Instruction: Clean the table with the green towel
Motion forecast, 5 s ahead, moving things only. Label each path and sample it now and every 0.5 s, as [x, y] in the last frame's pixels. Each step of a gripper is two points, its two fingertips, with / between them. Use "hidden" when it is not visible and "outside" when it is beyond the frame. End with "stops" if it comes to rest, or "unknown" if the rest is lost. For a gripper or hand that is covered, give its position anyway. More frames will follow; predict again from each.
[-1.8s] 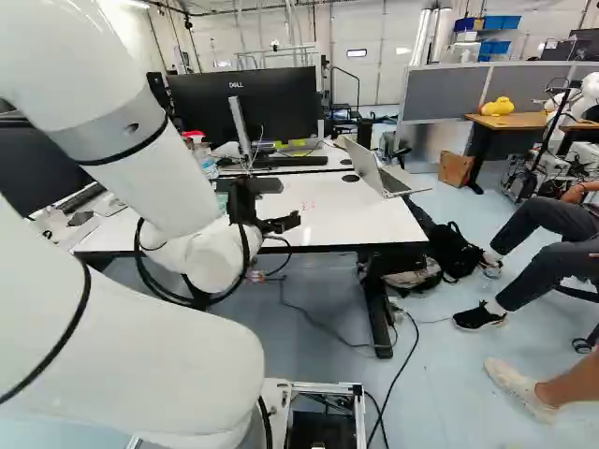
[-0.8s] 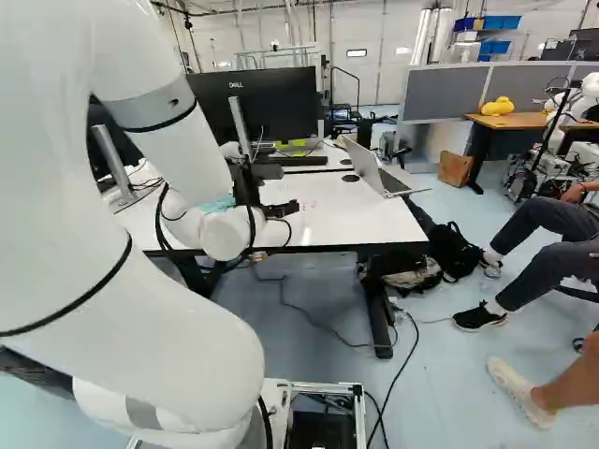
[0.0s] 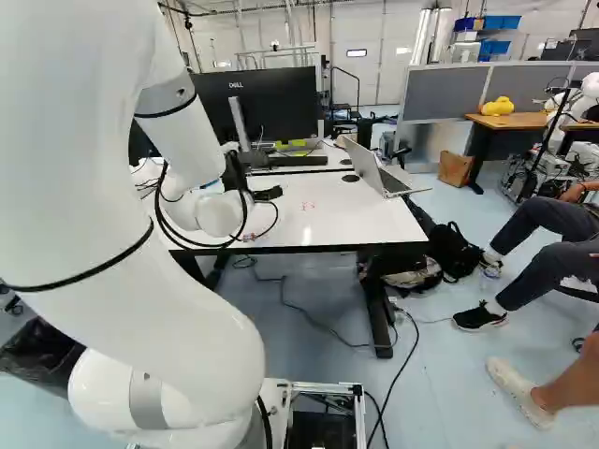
robot's right gripper: [246, 201]/[283, 199] [234, 188]/[271, 185] [224, 184]/[260, 180] [213, 185]/[249, 180] [204, 190]/[239, 184] [204, 198]/[238, 192] [208, 205]/[241, 199] [212, 206]/[244, 201] stops

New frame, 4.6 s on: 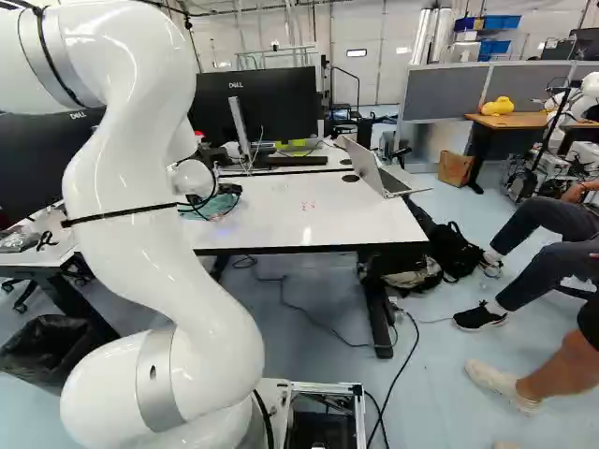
green towel: [210, 205] [209, 204] [209, 204] [208, 201] [211, 195] [218, 184] [230, 175] [244, 171] [254, 174] [264, 179] [266, 182]
robot's right gripper: [211, 207]/[243, 202] [217, 207]/[239, 204] [227, 206]/[230, 205] [226, 201]/[229, 201] [225, 193]/[228, 192] [230, 183]/[233, 183] [242, 172]/[245, 171] [256, 169]/[259, 169] [266, 169]/[269, 169] [274, 175]/[277, 175] [278, 183]/[281, 183]

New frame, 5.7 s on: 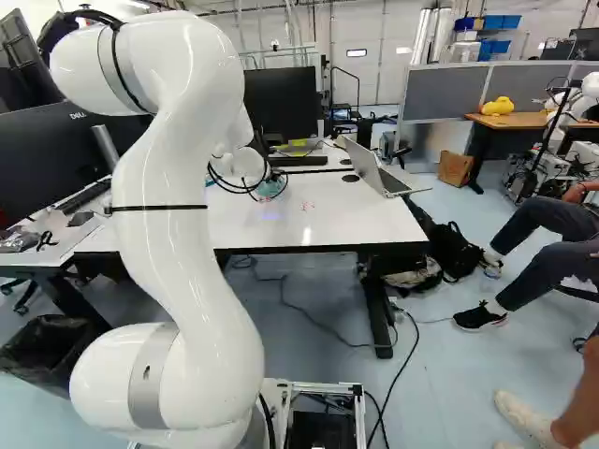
robot's right gripper: [279, 188]/[281, 188] [279, 194]/[281, 194] [279, 196]/[281, 196] [279, 196]/[281, 196] [281, 192]/[284, 192] [291, 192]/[293, 192] [289, 196]/[292, 196] [279, 197]/[281, 196] [276, 193]/[278, 193] [285, 190]/[287, 190] [293, 192]/[295, 192]

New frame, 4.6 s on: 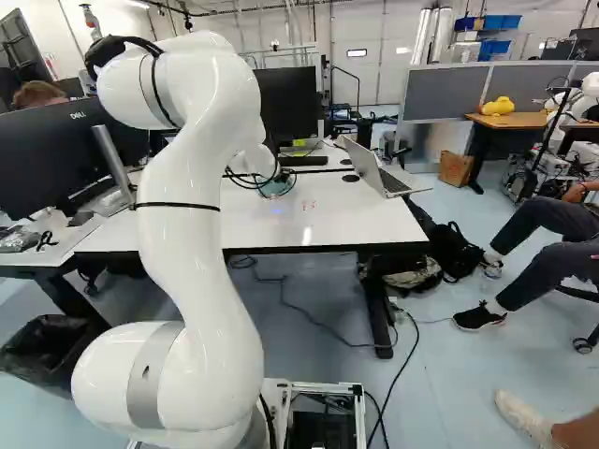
green towel: [275, 185] [277, 188] [272, 189] [264, 188] [262, 186] [255, 185] [248, 186] [245, 188] [249, 190] [260, 192] [270, 193]
robot's right gripper: [287, 190]/[290, 190] [292, 193]/[295, 193] [284, 196]/[286, 196] [274, 195]/[277, 195] [275, 193]/[277, 193] [268, 186]/[270, 186] [256, 186]/[259, 186] [253, 186]/[256, 186] [258, 188]/[260, 188] [269, 189]/[272, 189] [281, 190]/[284, 190]

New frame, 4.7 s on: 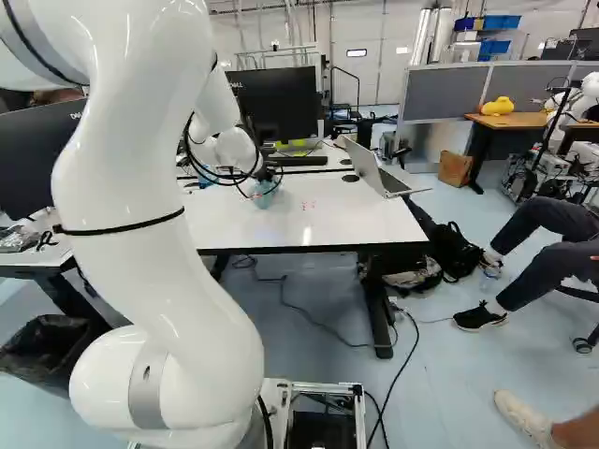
green towel: [264, 193] [273, 194] [278, 195] [282, 196] [285, 196] [285, 196] [285, 196] [285, 196] [285, 196] [289, 196] [297, 197]
robot's right gripper: [273, 189]/[276, 189] [285, 190]/[288, 190] [297, 190]/[300, 190] [298, 198]/[301, 198] [298, 199]/[301, 200] [298, 202]/[301, 203] [298, 204]/[300, 204] [297, 205]/[300, 206] [297, 207]/[300, 207] [299, 206]/[302, 206] [311, 205]/[314, 206]

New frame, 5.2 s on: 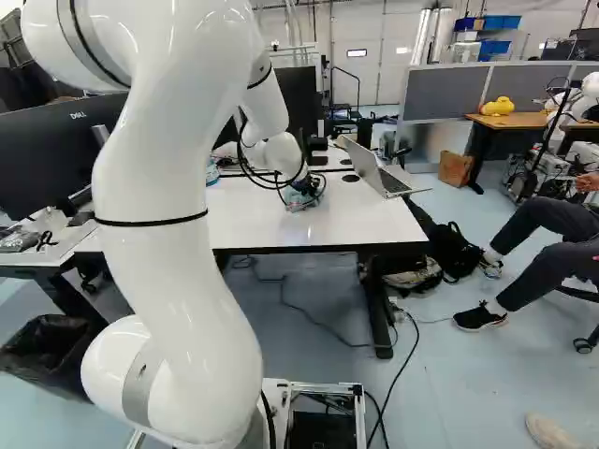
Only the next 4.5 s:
green towel: [300, 197] [301, 201] [293, 203] [286, 202] [285, 200] [293, 198] [296, 199] [293, 202] [281, 203] [276, 203]
robot's right gripper: [316, 206]/[319, 206] [317, 211]/[320, 212] [306, 215]/[309, 215] [296, 212]/[299, 212] [298, 206]/[301, 206] [310, 205]/[313, 205] [316, 209]/[319, 209] [307, 213]/[310, 213] [294, 212]/[297, 212] [289, 208]/[292, 208]

